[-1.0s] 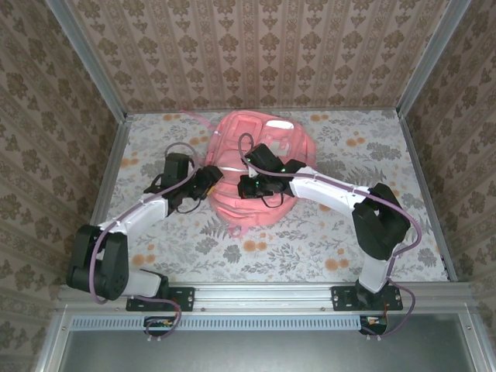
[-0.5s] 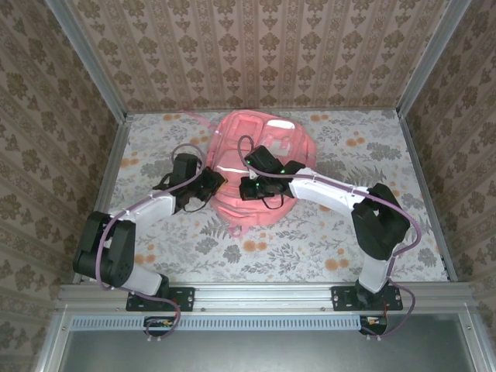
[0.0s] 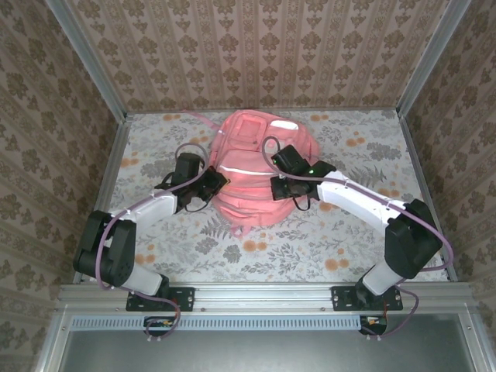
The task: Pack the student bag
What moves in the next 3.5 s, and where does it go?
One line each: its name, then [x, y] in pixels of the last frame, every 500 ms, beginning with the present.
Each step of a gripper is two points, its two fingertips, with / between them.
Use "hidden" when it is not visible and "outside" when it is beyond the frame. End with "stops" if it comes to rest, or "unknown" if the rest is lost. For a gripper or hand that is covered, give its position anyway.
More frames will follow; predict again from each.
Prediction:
robot's left gripper: [224, 181]/[224, 181] [225, 177]/[225, 177] [225, 176]/[225, 176] [200, 166]/[215, 157] [136, 178]/[163, 165] [129, 191]/[157, 183] [137, 185]/[164, 180] [145, 183]/[172, 180]
robot's right gripper: [280, 188]/[280, 188] [285, 179]/[286, 179] [286, 172]/[287, 172] [293, 161]/[317, 153] [342, 159]/[374, 162] [353, 174]/[382, 181] [342, 169]/[370, 173] [337, 171]/[364, 174]

